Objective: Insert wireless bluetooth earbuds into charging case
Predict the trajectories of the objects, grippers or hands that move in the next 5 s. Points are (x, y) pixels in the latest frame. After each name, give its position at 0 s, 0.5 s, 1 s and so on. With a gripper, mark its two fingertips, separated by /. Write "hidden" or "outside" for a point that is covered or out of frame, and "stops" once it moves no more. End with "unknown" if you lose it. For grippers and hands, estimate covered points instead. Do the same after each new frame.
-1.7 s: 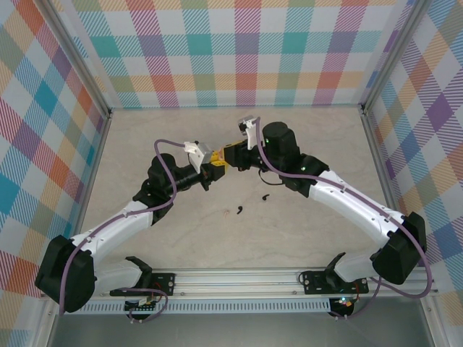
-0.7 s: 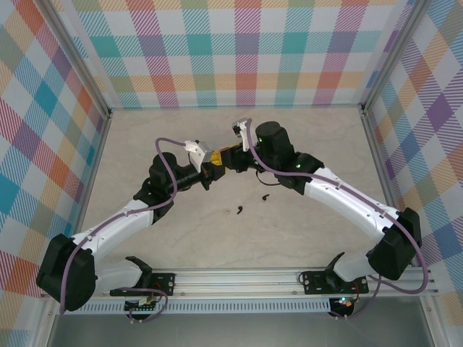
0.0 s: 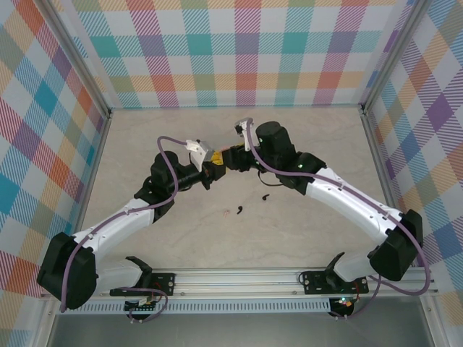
pink charging case: (224, 153) (214, 150) (207, 150) (206, 152) (204, 153) (203, 153) (202, 153) (202, 154) (203, 156) stops
pink earbud: (226, 213) (226, 213) (226, 213) (226, 213) (226, 213) (226, 213) (226, 213) (227, 212) (234, 199) (248, 189) (252, 187)
pink earbud: hidden (210, 150) (205, 152) (204, 153) (202, 155) (201, 155) (200, 155) (200, 155) (201, 156) stops
robot's left gripper: (226, 156)/(229, 159) (215, 152)/(218, 155) (206, 152)/(209, 155) (205, 155)/(208, 158) (203, 155)/(207, 158) (202, 156)/(206, 159) (202, 156)/(206, 159) (202, 157)/(205, 160) stops
robot's right gripper: (225, 149)/(234, 145) (253, 150)/(264, 147) (241, 181)/(250, 180) (227, 201)/(236, 200) (224, 206)/(233, 206) (224, 206)/(233, 206) (224, 209)/(232, 208) (227, 209)/(232, 208) (232, 191)/(237, 191) (246, 181)/(252, 181) (251, 183)/(258, 183)

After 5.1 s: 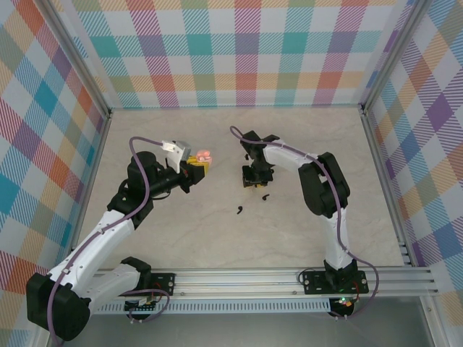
pink charging case: (204, 158) (204, 158) (204, 158) (204, 158) (204, 158) (204, 158) (205, 158) (207, 158) (209, 158) (214, 157) (220, 156)
pink earbud: (252, 187) (252, 187) (252, 187) (252, 187) (252, 187) (252, 187) (254, 185) (256, 182) (258, 179) (253, 163) (251, 152)
pink earbud: (202, 158) (202, 158) (202, 158) (202, 158) (202, 158) (202, 158) (203, 159) (205, 159) (207, 159) (212, 158) (218, 157)
robot's left gripper: (203, 160)/(207, 163) (204, 160)/(207, 163) (204, 160)/(207, 163) (204, 160)/(207, 163) (204, 160)/(207, 163) (204, 160)/(207, 163) (204, 160)/(207, 163) (204, 160)/(207, 163) (209, 161)/(212, 163) (216, 159)/(219, 161) (220, 158)/(223, 160)
robot's right gripper: (251, 184)/(258, 183) (251, 180)/(259, 180) (252, 181)/(258, 180) (252, 182)/(258, 181) (252, 183)/(258, 182) (252, 184)/(258, 183) (253, 184)/(258, 183) (257, 183)/(261, 183) (257, 173)/(260, 174) (253, 156)/(255, 158) (253, 144)/(255, 145)

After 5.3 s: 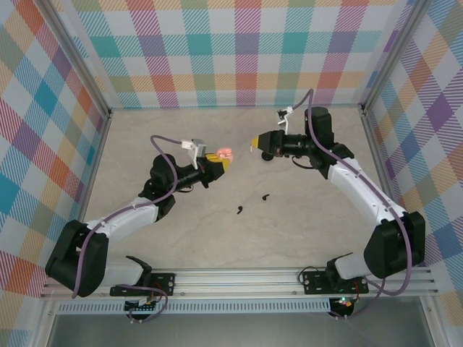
pink earbud: (251, 148) (243, 149) (237, 150) (236, 151) (235, 152) (234, 153) (233, 154) stops
robot's right gripper: (254, 140)/(256, 140) (245, 140)/(248, 140) (239, 141)/(242, 141) (237, 142)/(240, 142) (236, 143)/(239, 143) (236, 143)/(240, 142) (236, 145)/(239, 144) (236, 146)/(240, 145) (236, 148)/(240, 147) (235, 150)/(240, 148) (237, 151)/(243, 149)

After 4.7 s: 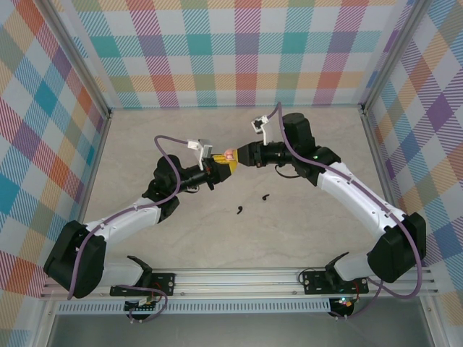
pink charging case: (231, 156) (231, 156) (234, 159) (237, 158) (241, 159) (244, 158) (245, 158) (245, 159) (246, 160) (245, 162) (239, 151)
pink earbud: (233, 157) (234, 157) (237, 159) (242, 158) (245, 159) (248, 159) (249, 159) (250, 160) (250, 160) hidden hidden
pink earbud: (229, 157) (229, 157) (230, 159) (234, 159) (237, 159) (239, 159) (240, 159) (241, 160) (242, 160) hidden hidden
robot's left gripper: (234, 158)/(236, 161) (233, 159)/(236, 162) (234, 161)/(236, 164) (238, 160)/(240, 164) (241, 160)/(243, 165) (245, 160)/(246, 164) (245, 160)/(246, 164) (246, 160)/(247, 165) (246, 161)/(247, 165) (245, 161)/(247, 165) (238, 152)/(240, 154)
robot's right gripper: (235, 151)/(241, 149) (239, 150)/(246, 148) (251, 145)/(259, 144) (253, 151)/(259, 150) (248, 154)/(252, 152) (246, 154)/(249, 152) (246, 153)/(250, 151) (249, 152)/(252, 150) (251, 151)/(254, 149) (254, 149)/(258, 147) (267, 151)/(274, 149)

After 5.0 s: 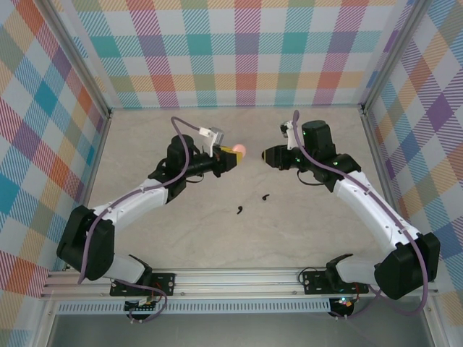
robot's left gripper: (238, 151)/(240, 154) (236, 144)/(239, 145) (239, 145)/(242, 145) (242, 146)/(246, 146) (239, 152)/(245, 151) (230, 150)/(243, 149) (205, 142)/(220, 142) (191, 165)/(206, 165) (188, 169)/(204, 170) stops
robot's right gripper: (267, 151)/(274, 150) (274, 157)/(281, 156) (276, 164)/(283, 163) (276, 166)/(284, 166) (275, 167)/(283, 167) (275, 169)/(283, 168) (274, 165)/(287, 164) (267, 156)/(282, 155) (265, 151)/(280, 149) (264, 153)/(279, 151) (266, 154)/(277, 152)

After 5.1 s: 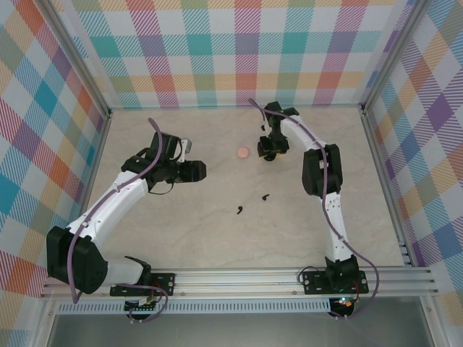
black charging case: (269, 155) (258, 169) (250, 173) (247, 175) stops
robot's left gripper: (188, 171)/(203, 172) (189, 170)/(204, 170) (193, 173)/(207, 172) (200, 176)/(214, 173) (222, 164)/(228, 162) (239, 167)/(242, 167) (238, 171)/(241, 170) (236, 175)/(239, 175) (235, 178)/(238, 178) (228, 177)/(234, 176) (232, 169)/(239, 167)
robot's right gripper: (265, 154)/(277, 152) (254, 167)/(266, 165) (244, 172)/(257, 169) (249, 167)/(263, 167) (256, 172)/(262, 173) (257, 179)/(261, 180) (256, 177)/(260, 178) (256, 175)/(261, 176) (256, 173)/(261, 173) (259, 172)/(265, 173) (252, 167)/(259, 169)

